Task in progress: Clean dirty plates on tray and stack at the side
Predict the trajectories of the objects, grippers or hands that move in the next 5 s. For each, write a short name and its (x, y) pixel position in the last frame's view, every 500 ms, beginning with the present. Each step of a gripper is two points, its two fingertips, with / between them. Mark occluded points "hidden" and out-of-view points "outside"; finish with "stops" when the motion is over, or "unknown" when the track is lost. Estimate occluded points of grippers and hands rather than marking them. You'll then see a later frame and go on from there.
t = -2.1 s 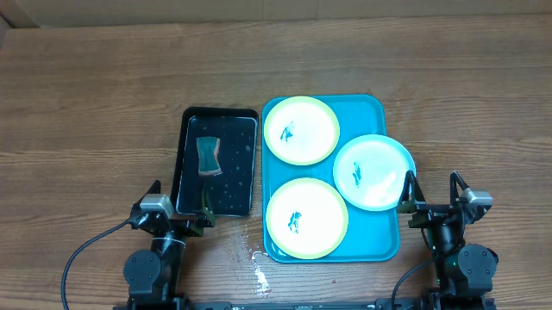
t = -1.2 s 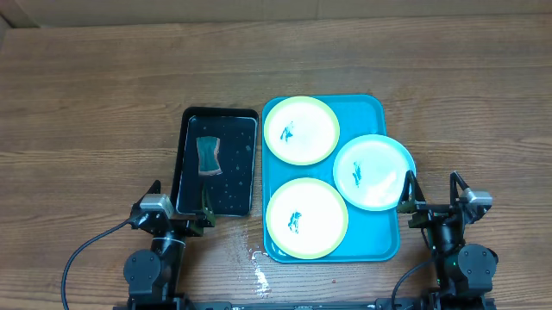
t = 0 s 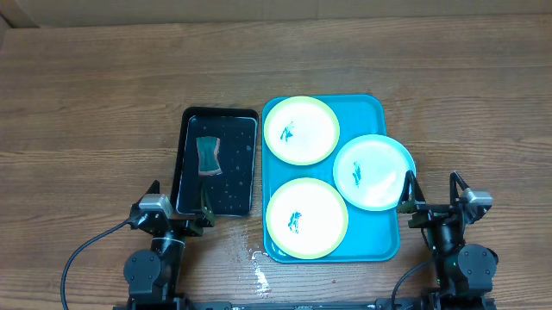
yellow plate: (307, 218) (307, 218) (307, 218) (307, 218) (307, 218) (307, 218) (307, 218) (307, 216) (305, 205) (309, 208) (313, 210)
robot's left gripper: (159, 183)/(201, 181) (165, 173)/(207, 179) (163, 145)/(209, 144) (183, 132)/(223, 125) (183, 157)/(228, 152) (185, 161)/(231, 157) (198, 167)/(242, 163) (195, 167)/(240, 162) (178, 161)/(224, 152) (189, 166)/(222, 161) (195, 160)/(215, 155)
robot's right gripper: (409, 172)/(451, 173) (402, 173)/(446, 162) (411, 123)/(457, 129) (391, 112)/(431, 119) (379, 151)/(403, 156) (350, 191)/(367, 194) (345, 211)/(357, 212) (338, 213)/(347, 214) (343, 215)/(343, 215) (351, 217)/(351, 217) (353, 215)/(356, 216)

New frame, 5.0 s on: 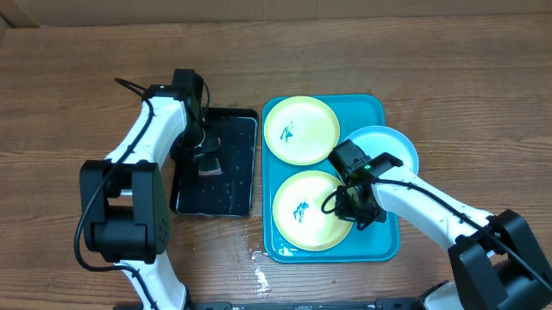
green sponge: (209, 156) (209, 156) (209, 157) (208, 161) (211, 149) (256, 172) (300, 200) (305, 213) (285, 204) (288, 215) (290, 219)
robot's left gripper: (194, 161)/(214, 156) (198, 151)/(212, 148) (204, 159)/(210, 158) (206, 167)/(206, 167) (209, 140)/(209, 140) (240, 152)/(240, 152) (308, 194)/(308, 194) (306, 208)/(306, 208) (284, 197)/(284, 197) (313, 204)/(313, 204) (283, 216)/(283, 216)

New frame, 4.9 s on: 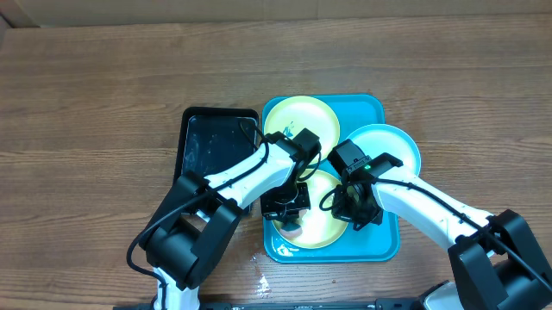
green sponge: (291, 223) (288, 203) (298, 201) (288, 199) (301, 210) (282, 207) (283, 197) (296, 206) (277, 207) (285, 198) (285, 218)
robot's left gripper: (288, 222)/(288, 222) (288, 198)/(288, 198) (297, 197)/(298, 197) (278, 196)/(278, 196) (310, 205)/(310, 205) (275, 205)/(275, 205) (273, 193)/(273, 193) (302, 201)/(303, 200) (266, 205)/(266, 205) (278, 192)/(278, 192) (290, 216)/(290, 216)

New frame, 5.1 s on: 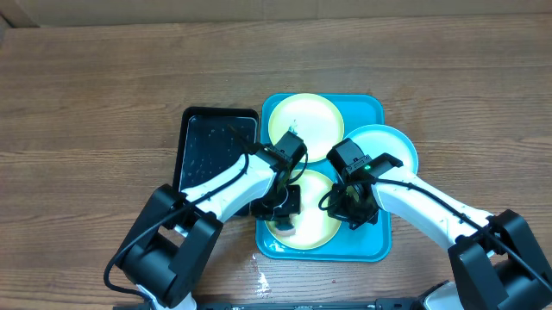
green sponge: (284, 223) (292, 221) (300, 219) (309, 217) (277, 202) (246, 186) (221, 175) stops
yellow plate: (303, 209) (303, 209) (304, 208) (304, 208) (304, 208) (304, 208) (304, 208) (304, 207) (303, 199) (298, 163) (256, 120)
robot's left gripper: (284, 220)/(284, 220) (257, 204)/(258, 204) (285, 207)/(285, 207) (310, 212)/(310, 211) (271, 207)/(271, 207) (273, 195)/(273, 195) (209, 164)/(209, 164) (219, 173)/(224, 173) (187, 165)/(230, 153) (156, 170)/(204, 153) (154, 168)/(203, 152)
robot's right gripper: (342, 216)/(343, 216) (338, 217)/(338, 217) (344, 217)/(344, 217) (344, 216)/(344, 216) (343, 216)/(343, 216) (343, 217)/(343, 217) (344, 219)/(344, 219) (344, 218)/(344, 218) (341, 213)/(342, 213) (345, 172)/(345, 172) (296, 109)/(296, 109)

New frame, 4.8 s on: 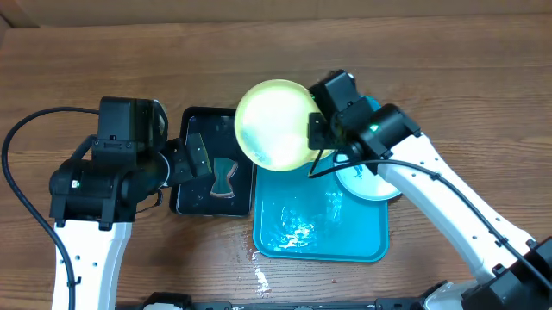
yellow plate: (279, 125) (222, 112) (218, 98) (216, 94) (216, 95) (214, 91) (213, 87) (225, 84) (289, 84) (389, 95) (438, 147)
robot's right gripper: (320, 125)/(321, 125) (272, 105)/(272, 105) (270, 96)/(270, 96) (266, 92)/(266, 91) (260, 93)/(260, 93) (262, 91)/(262, 91) (259, 88)/(259, 88) (254, 88)/(254, 88) (304, 91)/(304, 91) (466, 123)/(466, 123) (514, 193)/(514, 193)

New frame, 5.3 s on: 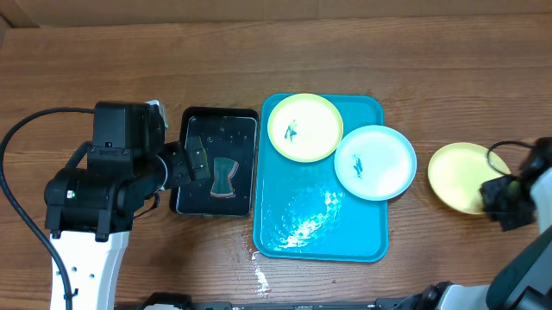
yellow plate: (468, 178) (456, 179) (444, 179) (436, 179) (436, 179) (435, 179) stops
light blue plate: (375, 163) (375, 163) (375, 163) (375, 163) (375, 163) (376, 157) (375, 151) (359, 172) (336, 187) (317, 200) (317, 200)
robot's left gripper: (153, 167)/(202, 154) (153, 167)/(203, 154) (157, 165)/(205, 154) (185, 174)/(222, 167) (189, 176)/(224, 170) (174, 173)/(218, 169) (173, 174)/(218, 171) (172, 174)/(219, 171) (172, 172)/(219, 169) (193, 185)/(227, 179) (220, 179)/(223, 179)
robot's right gripper: (485, 214)/(485, 214) (448, 207)/(462, 223) (416, 146)/(433, 160) (383, 163)/(400, 170) (401, 151)/(415, 156) (415, 152)/(426, 157) (411, 171)/(411, 171) (385, 186)/(385, 186) (346, 202)/(363, 206) (358, 178)/(379, 182) (361, 182)/(381, 185)

